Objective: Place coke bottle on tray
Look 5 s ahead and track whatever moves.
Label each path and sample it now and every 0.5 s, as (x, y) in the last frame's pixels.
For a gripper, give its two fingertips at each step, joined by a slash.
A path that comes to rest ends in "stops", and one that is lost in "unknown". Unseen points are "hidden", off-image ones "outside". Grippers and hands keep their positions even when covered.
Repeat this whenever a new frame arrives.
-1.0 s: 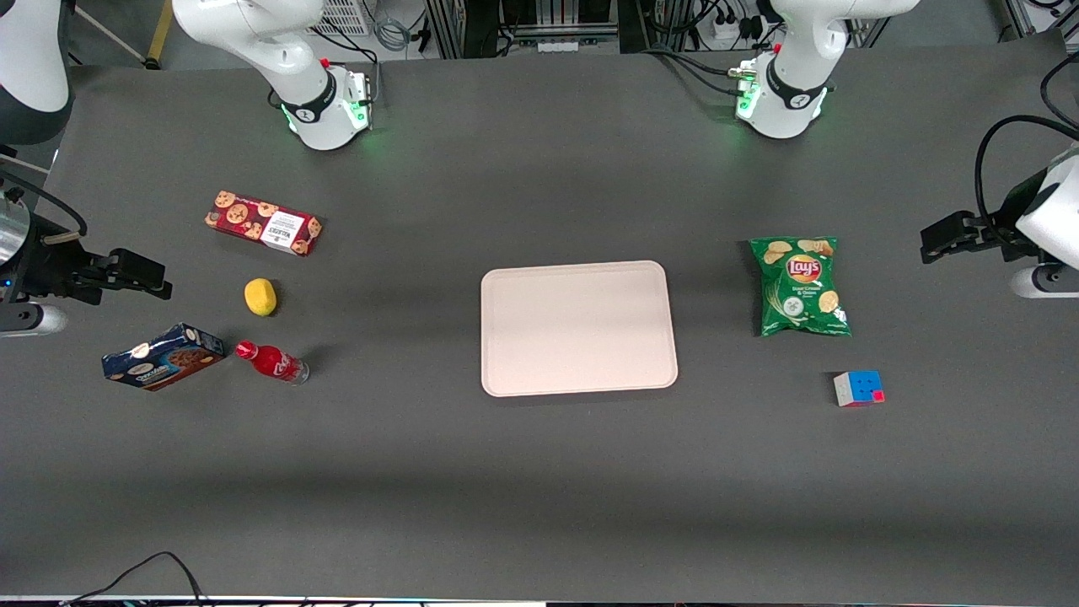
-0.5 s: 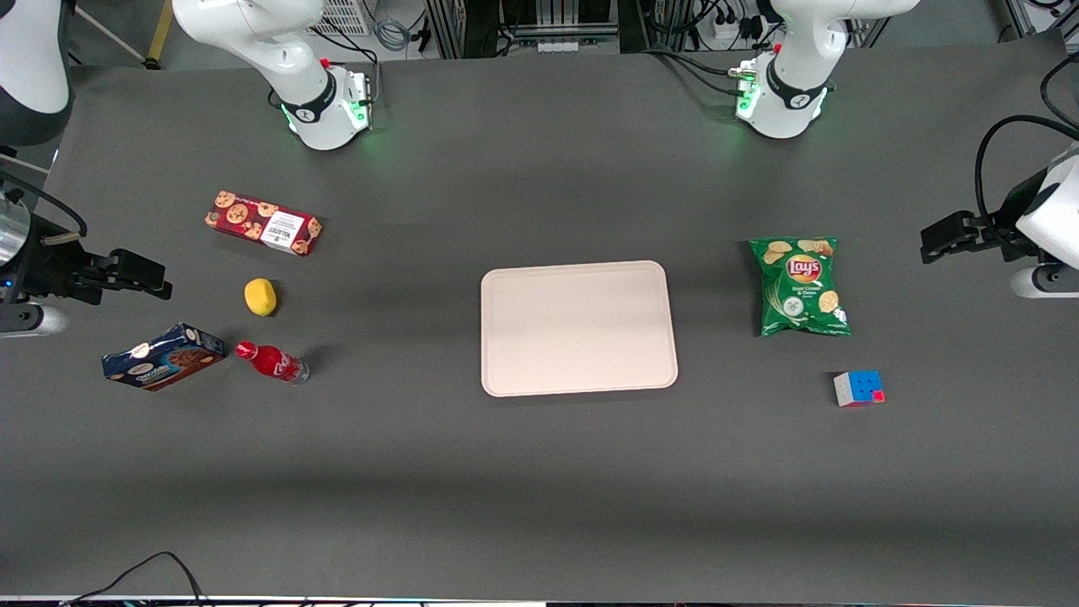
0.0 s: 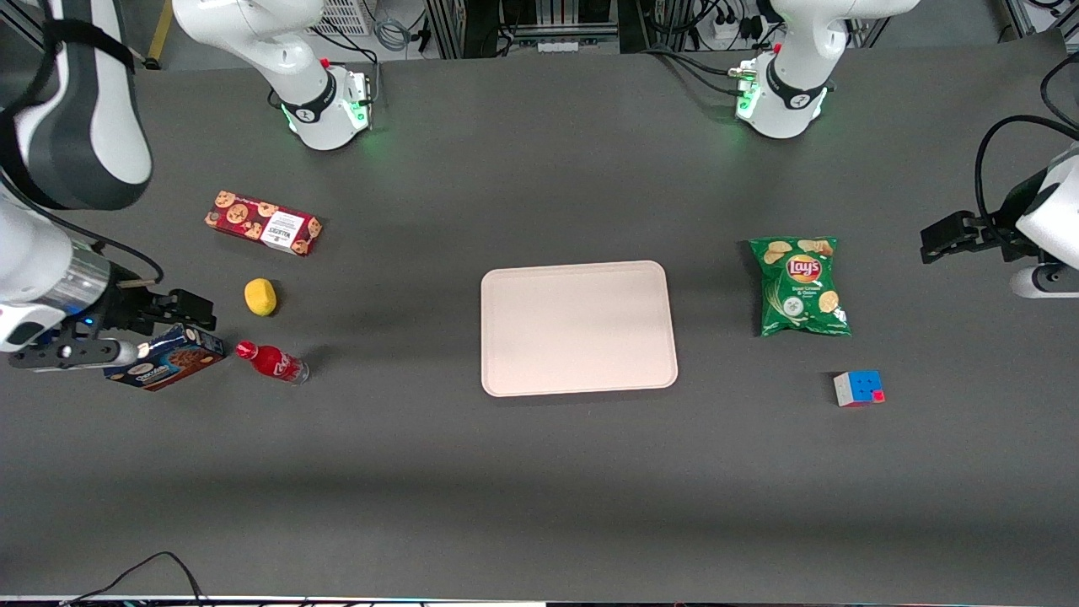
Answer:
red coke bottle: (273, 363) (273, 363) (273, 363) (273, 363) (271, 361) (257, 352) (243, 342) (340, 292) (446, 295) (496, 315) (505, 329)
gripper: (155, 331)/(212, 326) (207, 355)/(258, 348) (221, 356)/(271, 349) (230, 357)/(277, 350) (247, 358)/(264, 355) (238, 358)/(256, 355) (208, 335)/(229, 330) (281, 275)/(304, 272) (444, 271)/(466, 271) (502, 319)/(520, 321) (507, 330)/(525, 332)

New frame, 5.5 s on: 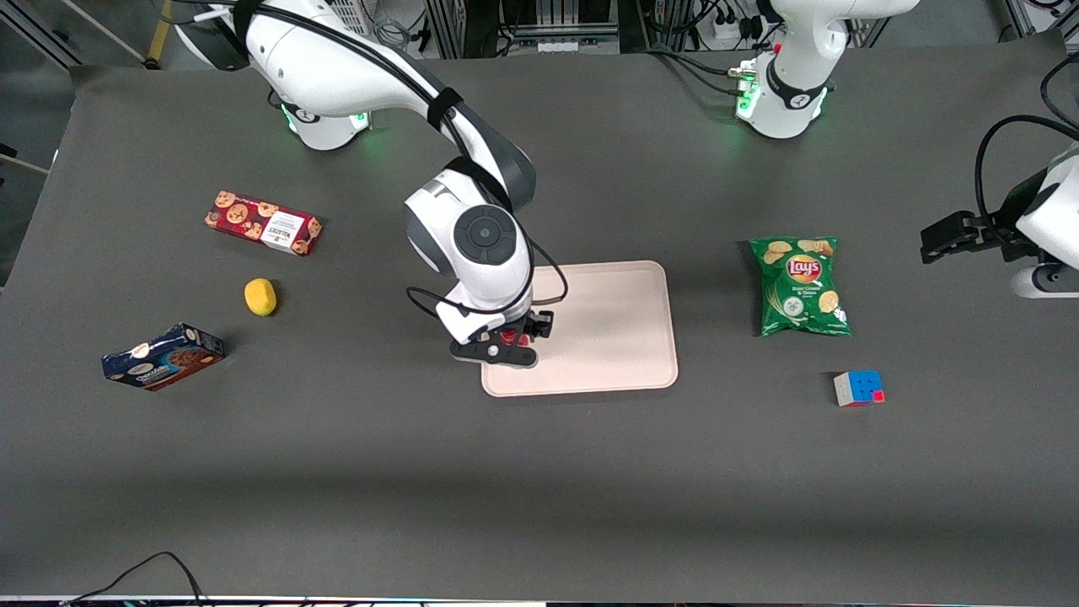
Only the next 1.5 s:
gripper: (495, 332)/(534, 337) (420, 331)/(477, 338) (207, 315)/(267, 313) (107, 304)/(168, 297)

